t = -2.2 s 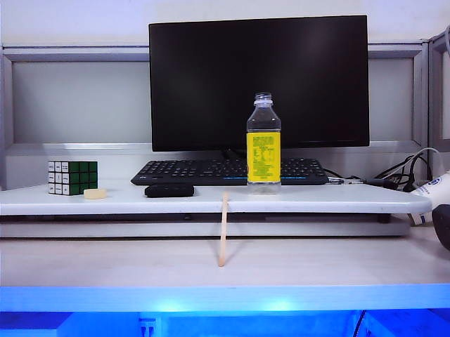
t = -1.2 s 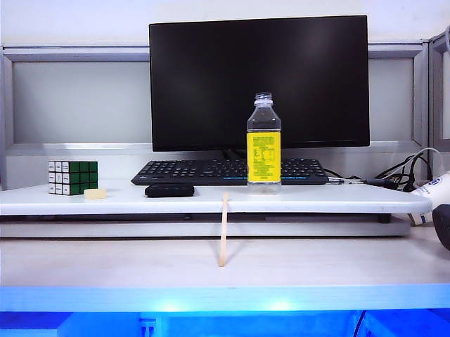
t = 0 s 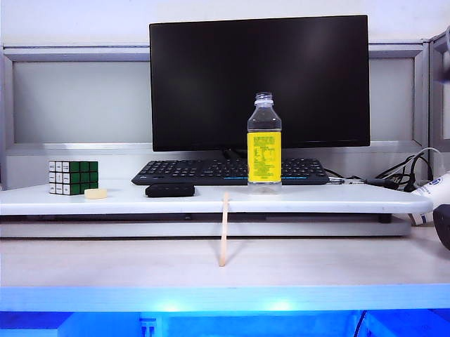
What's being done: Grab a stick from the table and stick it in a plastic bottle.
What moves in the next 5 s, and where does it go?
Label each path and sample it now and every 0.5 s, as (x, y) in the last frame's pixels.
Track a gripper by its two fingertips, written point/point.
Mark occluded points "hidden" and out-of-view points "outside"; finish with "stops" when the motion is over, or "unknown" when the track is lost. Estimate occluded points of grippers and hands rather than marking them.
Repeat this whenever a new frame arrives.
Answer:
wooden stick: (224, 229) (224, 229) (224, 229) (224, 229) (225, 228) (227, 226) (227, 224) (225, 202) (221, 149) (222, 99) (228, 68)
robot's right gripper: (447, 62)/outside (273, 107)/(322, 147) (222, 159)/(269, 199) (194, 212)/(240, 242) (213, 226)/(229, 236) (222, 227)/(224, 228) (221, 227)/(222, 228) (218, 208)/(220, 208) (216, 151)/(217, 152) (209, 88)/(211, 89) (217, 52)/(219, 52)

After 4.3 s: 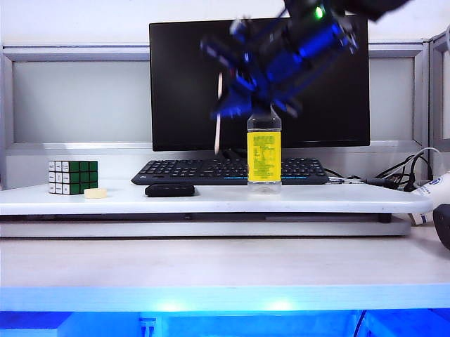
wooden stick: (219, 113) (225, 82) (232, 51) (247, 44) (258, 44) (262, 55) (261, 67) (260, 72) (272, 151) (273, 154) (273, 154)
robot's right gripper: (212, 114)/(214, 114) (211, 65)/(212, 66) (225, 40)/(226, 40) (244, 36)/(245, 36) (251, 35)/(252, 35) (256, 44)/(257, 44) (255, 58)/(256, 58) (254, 62)/(255, 62) (254, 61)/(263, 62) (275, 16)/(276, 16) (321, 7)/(321, 7)

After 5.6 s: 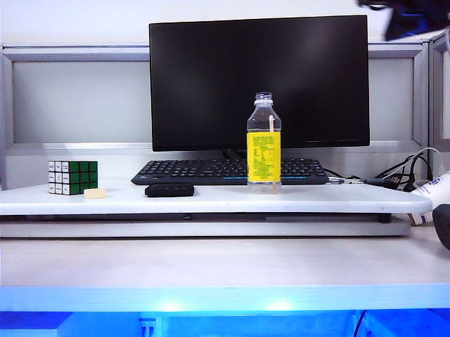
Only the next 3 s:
robot's right gripper: (392, 33)/(393, 33) outside outside outside outside outside outside

